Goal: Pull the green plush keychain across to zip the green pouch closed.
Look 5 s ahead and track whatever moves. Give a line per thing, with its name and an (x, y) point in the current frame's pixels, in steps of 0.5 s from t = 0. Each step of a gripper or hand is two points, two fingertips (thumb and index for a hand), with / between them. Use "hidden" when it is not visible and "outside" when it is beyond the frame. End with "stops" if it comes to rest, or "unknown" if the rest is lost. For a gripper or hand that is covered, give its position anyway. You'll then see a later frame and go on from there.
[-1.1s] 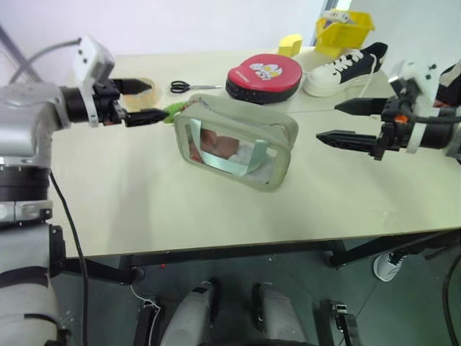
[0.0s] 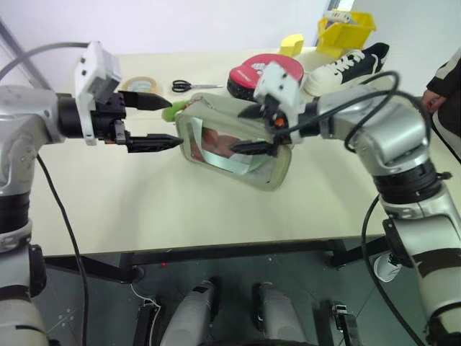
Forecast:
green zippered pouch: (236, 141) (236, 138) (236, 133) stops
green plush keychain: (173, 112) (173, 115) (173, 118) (174, 120) (174, 120) (174, 118) (186, 102) (216, 94) (220, 102) stops
left gripper: (173, 105)/(184, 140) (170, 103)/(184, 139) (169, 104)/(184, 139) (161, 105)/(177, 138) (138, 109)/(157, 133) (161, 110)/(177, 127) (185, 102)/(187, 105) (209, 86)/(215, 100) (188, 102)/(199, 122) (181, 116)/(188, 129) (186, 121)/(189, 126)
right gripper: (237, 115)/(228, 148) (240, 114)/(234, 146) (243, 108)/(240, 136) (258, 93)/(255, 129) (288, 106)/(281, 128) (283, 114)/(279, 120) stops
human hand: (431, 112)/(423, 113) (424, 115)/(417, 116) (420, 115)/(414, 116) (418, 113)/(412, 114) outside outside outside (393, 92)/(385, 88) (419, 107)/(413, 105) outside (439, 114)/(434, 113)

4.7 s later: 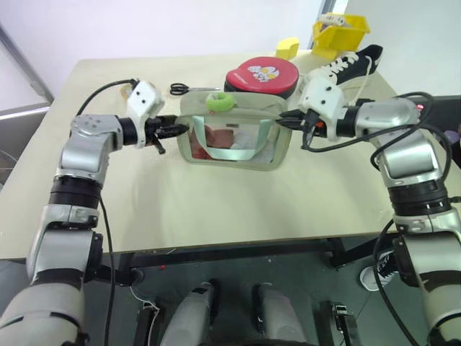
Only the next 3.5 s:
green plush keychain: (220, 102) (225, 100) (227, 104) (228, 106) (263, 76) (279, 93) (287, 124) (296, 155)
left gripper: (185, 120)/(189, 128) (186, 123)/(189, 125) (187, 126)/(189, 128) (187, 127)/(189, 130) stops
right gripper: (279, 115)/(275, 121) (280, 113)/(277, 120) (250, 72)/(241, 110) (232, 89)/(227, 114) (270, 67)/(265, 79) (291, 73)/(281, 88) (305, 90)/(289, 111) (318, 107)/(297, 135)
human hand: outside (439, 114)/(434, 113) outside (422, 115)/(416, 115) outside outside outside (445, 121)/(438, 117)

